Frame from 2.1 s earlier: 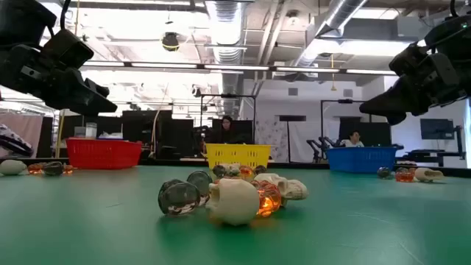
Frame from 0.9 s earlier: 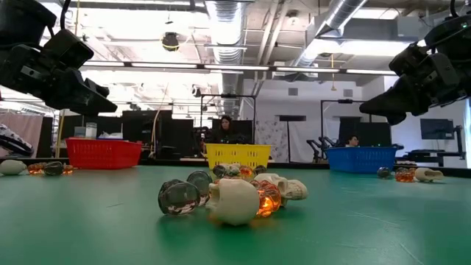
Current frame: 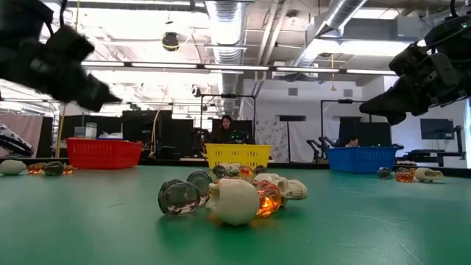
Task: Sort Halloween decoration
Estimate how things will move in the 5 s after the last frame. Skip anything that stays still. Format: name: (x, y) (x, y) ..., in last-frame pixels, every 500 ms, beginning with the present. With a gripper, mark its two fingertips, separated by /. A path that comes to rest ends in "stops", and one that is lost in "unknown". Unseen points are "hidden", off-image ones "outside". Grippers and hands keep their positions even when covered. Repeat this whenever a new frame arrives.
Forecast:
smoky gray translucent ornament: (260, 171) (260, 171) (260, 171) (260, 171) (260, 171) (260, 171) (260, 171) (271, 130) (341, 110) hidden hidden
robot's left gripper: (121, 94)/(121, 94) (142, 33)/(142, 33) (180, 39)/(180, 39) (178, 50)/(179, 50) (175, 51)/(176, 50) (177, 45)/(177, 45) (176, 53)/(175, 53) (175, 56)/(174, 55) (175, 53)/(175, 51) (176, 46)/(177, 44) (175, 50)/(177, 49)
robot's right gripper: (361, 117)/(359, 119) (349, 82)/(348, 84) (317, 61)/(316, 63) (268, 116)/(267, 121) (258, 150)/(260, 151) (256, 175)/(258, 173) (257, 178)/(259, 178) (269, 128)/(270, 130) (339, 115)/(344, 115) (349, 136)/(359, 134) (340, 119)/(349, 127)

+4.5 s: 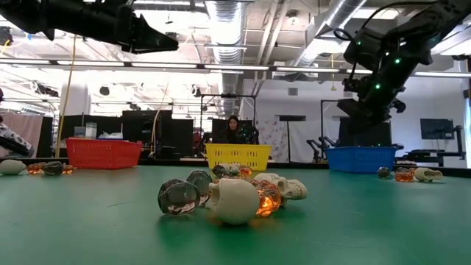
white toy skull: (428, 174) (428, 174) (428, 174) (428, 174) (428, 174) (428, 174) (427, 174) (412, 162) (285, 110) hidden hidden
robot's left gripper: (176, 46)/(177, 44) (175, 50)/(177, 49) (175, 55)/(175, 54) (176, 52)/(175, 49) (176, 54)/(174, 51) (176, 54)/(174, 51) (176, 55)/(174, 51) (176, 55)/(174, 51) (176, 52)/(175, 48) (175, 55)/(174, 53) (173, 64)/(170, 63)
robot's right gripper: (349, 136)/(359, 134) (340, 119)/(349, 127) (382, 135)/(394, 140) (421, 143)/(430, 148) (422, 155)/(425, 158) (418, 165)/(421, 167) (423, 191)/(425, 187) (410, 163)/(411, 163) (272, 98)/(274, 101) (236, 132)/(239, 132) (244, 96)/(248, 99)

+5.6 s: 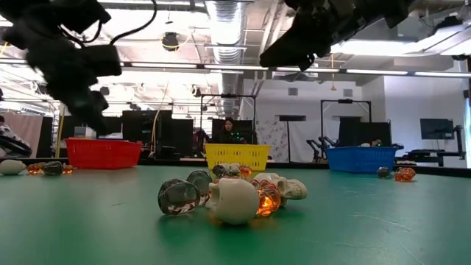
smoky gray translucent ornament: (53, 169) (52, 169) (52, 169) (50, 169) (50, 166) (171, 81) (286, 79) (355, 105) hidden hidden hidden
robot's left gripper: (105, 132)/(97, 121) (75, 147)/(50, 146) (65, 173)/(38, 177) (51, 177)/(33, 180) (47, 176)/(37, 177) (188, 65)/(183, 63) (300, 70)/(301, 68) (361, 101)/(365, 100) (357, 128)/(362, 127) (354, 128)/(363, 125) (258, 90)/(261, 90)
robot's right gripper: (261, 60)/(260, 66) (260, 62)/(259, 67) (259, 63)/(259, 68) (259, 63)/(259, 68) (259, 63)/(259, 68) (284, 42)/(283, 49) (315, 9)/(313, 16) outside outside outside outside/(324, 0)

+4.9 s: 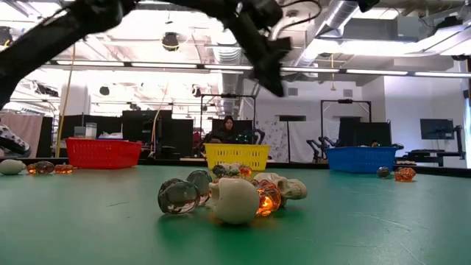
white toy skull: (280, 188) (280, 188) (280, 188) (280, 188) (278, 188) (272, 187) (265, 185) (231, 107) hidden hidden hidden
robot's left gripper: (279, 97)/(283, 96) (199, 52)/(201, 49) (155, 35)/(155, 30) (154, 53)/(141, 45) (150, 80)/(140, 75) (147, 82)/(137, 74) (147, 82)/(137, 74) (146, 84)/(136, 77) (147, 84)/(136, 78) (146, 85)/(135, 80) (122, 118)/(111, 111)
robot's right gripper: outside (301, 43)/(300, 46) (263, 57)/(257, 64) (279, 94)/(256, 110) (269, 173)/(257, 175) (261, 195)/(254, 190) (255, 196)/(252, 192) (222, 99)/(223, 100) (235, 119)/(237, 120) (242, 131)/(248, 133) (247, 86)/(251, 95)

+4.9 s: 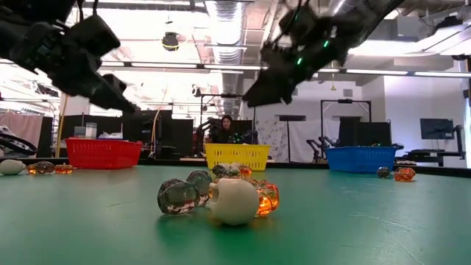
robot's left gripper: (133, 108)/(122, 102) (65, 103)/(51, 90) outside outside outside outside outside (161, 66)/(151, 67) (312, 96)/(313, 96) (361, 123)/(365, 123) (352, 133)/(359, 132)
robot's right gripper: (243, 98)/(248, 105) (266, 37)/(262, 52) (280, 14)/(273, 32) (270, 24)/(266, 39) (269, 26)/(265, 41) (269, 26)/(265, 41) (269, 26)/(265, 41) (286, 19)/(281, 35) (327, 1)/(322, 15) outside/(335, 3) outside/(334, 4)

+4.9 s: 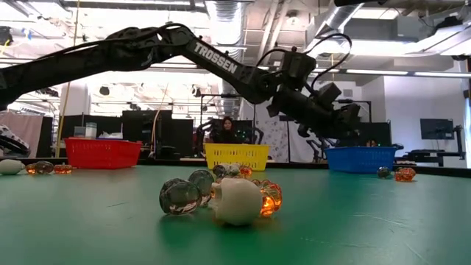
orange translucent pumpkin: (407, 174) (407, 174) (407, 174) (407, 174) (407, 174) (404, 174) (400, 173) (400, 173) (392, 162) (318, 105) (228, 80)
robot's left gripper: (352, 133)/(358, 133) (330, 117)/(339, 118) (237, 63)/(239, 62) (186, 3)/outside (160, 5)/outside (126, 80)/(122, 72) (106, 120)/(98, 120) (98, 133)/(89, 136) (98, 133)/(89, 136) (100, 131)/(92, 134) (103, 127)/(96, 129)
robot's right gripper: outside/(335, 4) outside/(336, 5) (334, 24)/(337, 31) (356, 93)/(365, 98) (402, 139)/(420, 134) (405, 168)/(425, 168) (388, 166)/(407, 168) (385, 179)/(404, 180) (389, 176)/(401, 175) (306, 104)/(316, 106) (215, 60)/(221, 67)

